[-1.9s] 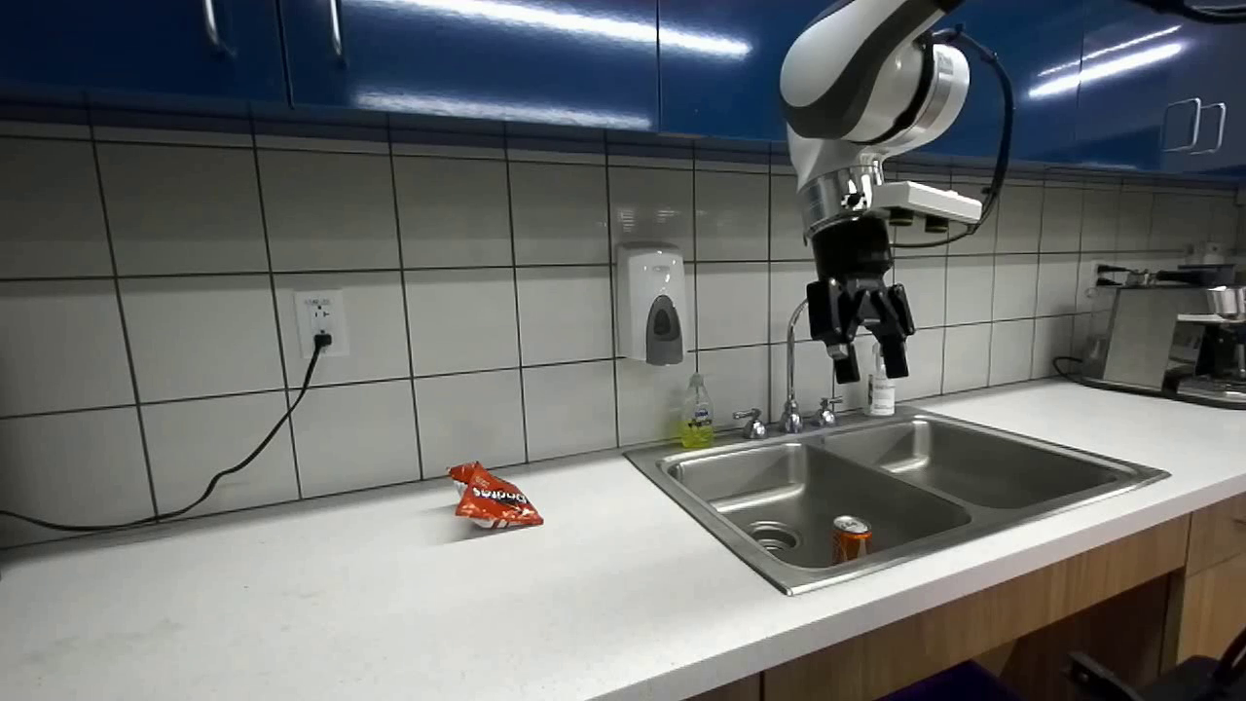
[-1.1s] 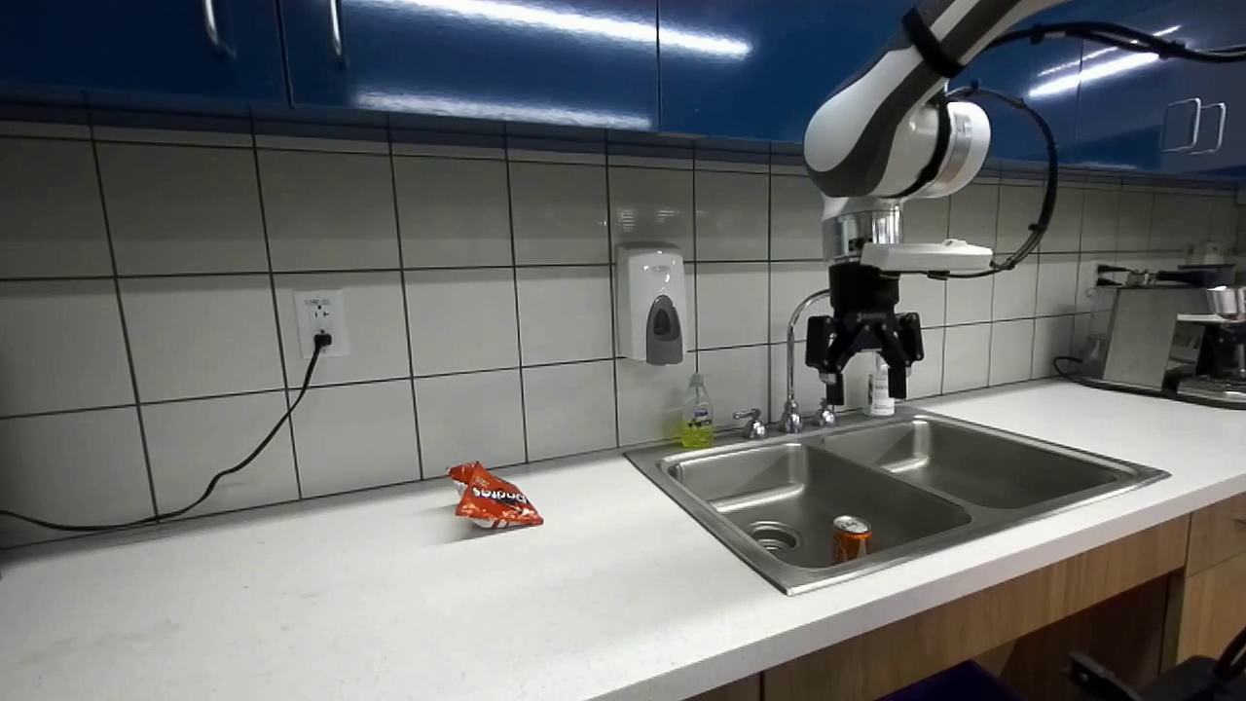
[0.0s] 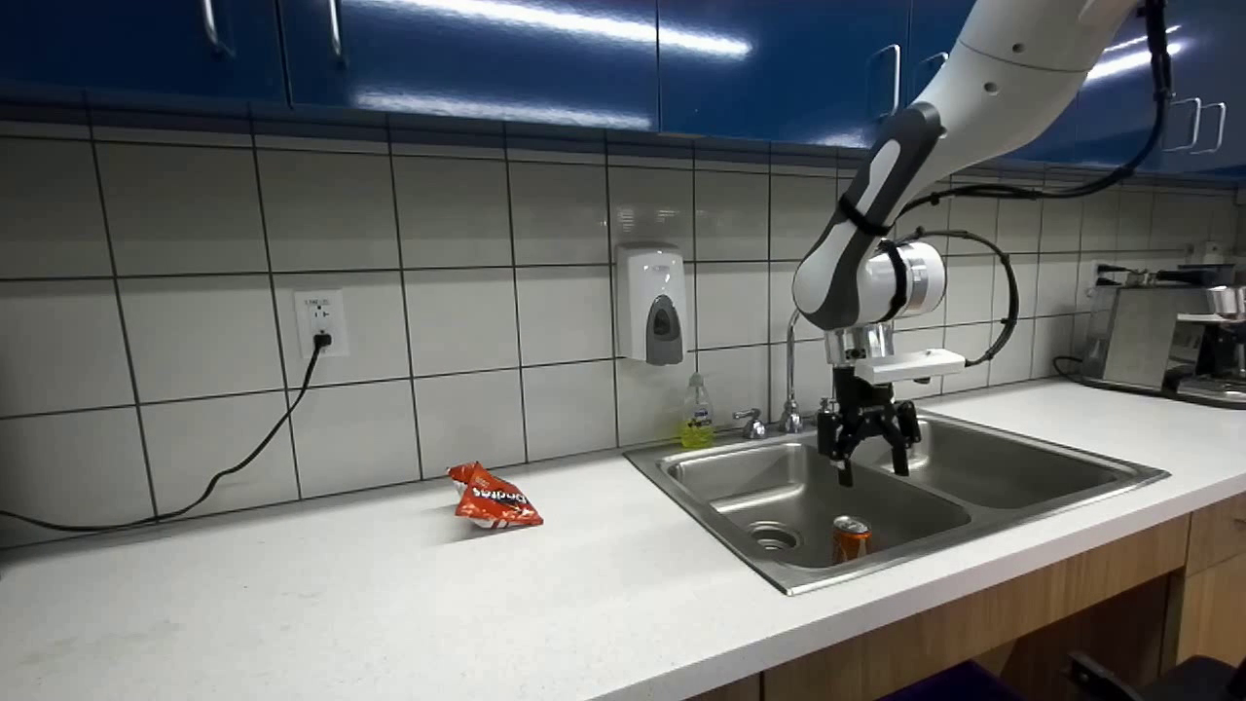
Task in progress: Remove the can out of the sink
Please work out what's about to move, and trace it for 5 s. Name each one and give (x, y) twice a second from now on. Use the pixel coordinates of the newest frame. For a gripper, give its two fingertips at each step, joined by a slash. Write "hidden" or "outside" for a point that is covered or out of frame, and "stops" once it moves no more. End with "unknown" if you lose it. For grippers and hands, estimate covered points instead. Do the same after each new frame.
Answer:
gripper: (899, 474)/(850, 485) (896, 506)/(850, 519) (886, 524)/(842, 536) (881, 527)/(838, 539) (876, 530)/(834, 542) (874, 534)/(832, 546) (871, 535)/(830, 547) (873, 537)/(831, 548) (872, 542)/(840, 551) (870, 544)/(842, 552) (866, 529)/(838, 536)

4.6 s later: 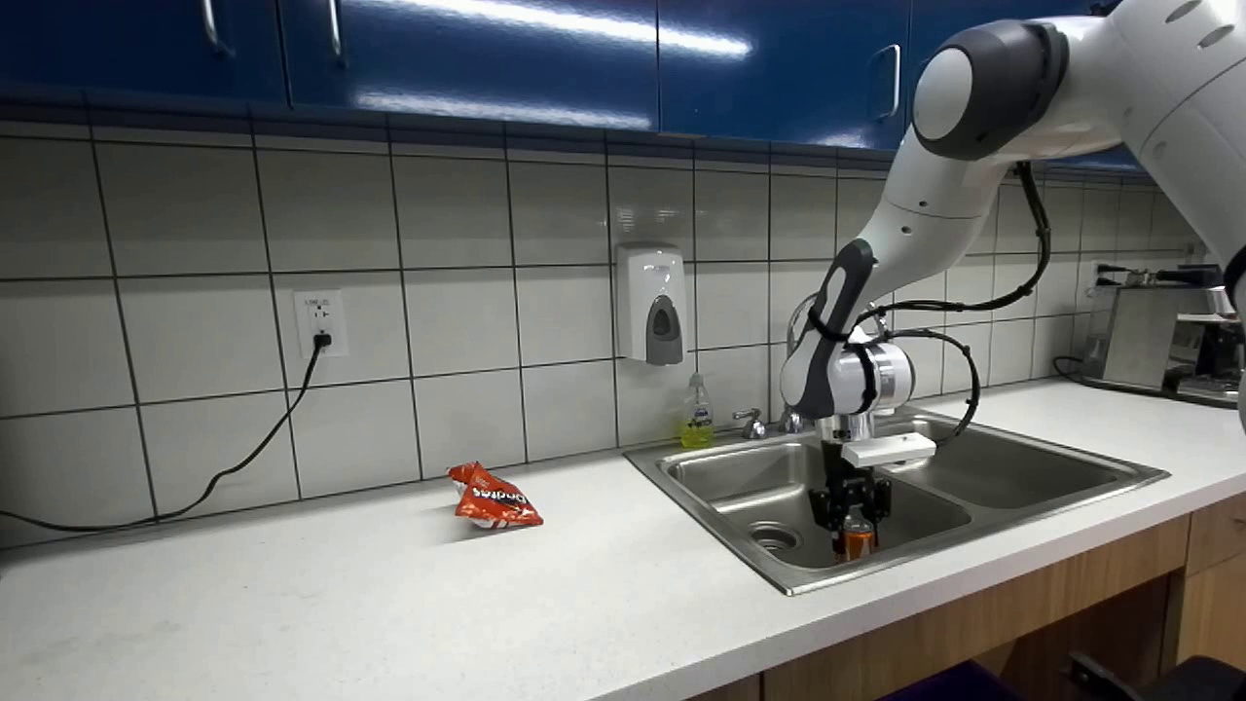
orange soda can: (855, 549) (848, 530) (839, 500) (806, 480) (760, 482) (724, 496) (708, 510) (691, 525) (683, 532) stops
gripper: (870, 544)/(842, 552) (865, 521)/(837, 528) (854, 489)/(826, 495) (823, 465)/(797, 472) (771, 463)/(747, 472) (727, 481)/(705, 494) (703, 501)/(683, 517) (695, 509)/(676, 526) (695, 511)/(673, 530) (695, 483)/(664, 507) (711, 442)/(677, 463)

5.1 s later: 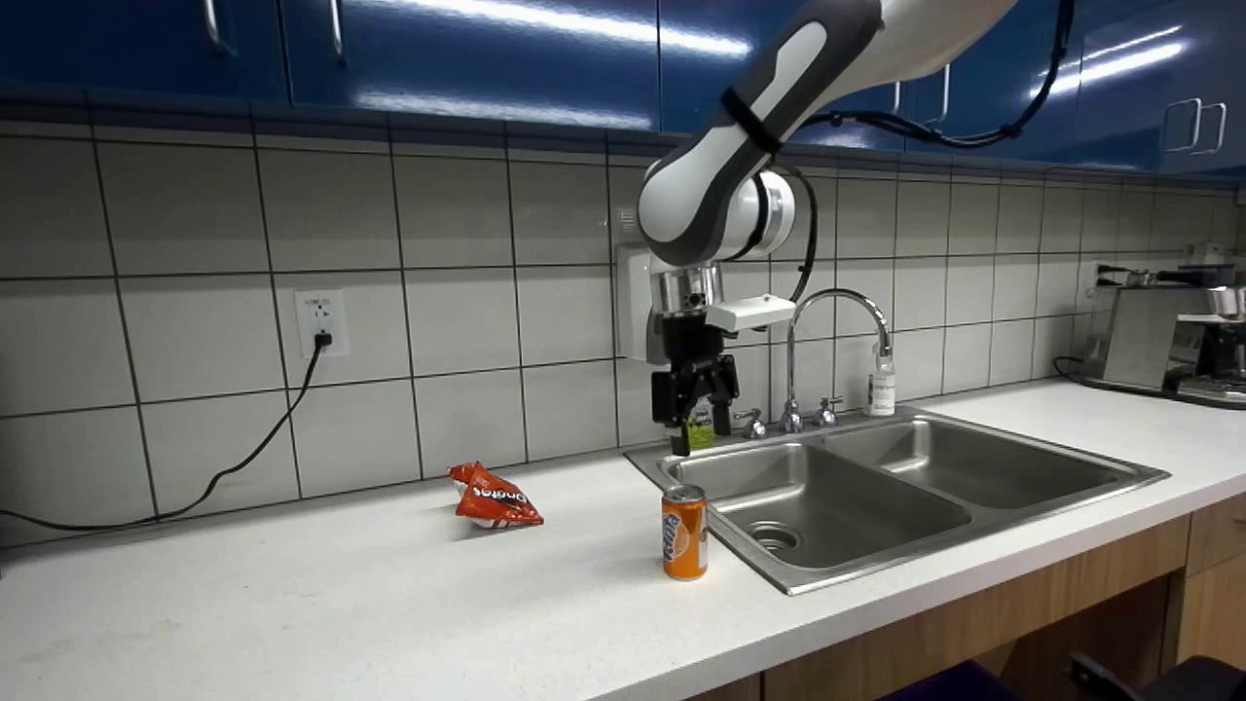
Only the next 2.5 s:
gripper: (719, 434)/(685, 454) (791, 407)/(749, 422) (895, 406)/(841, 418) (938, 411)/(880, 421) (938, 411)/(880, 422) unknown

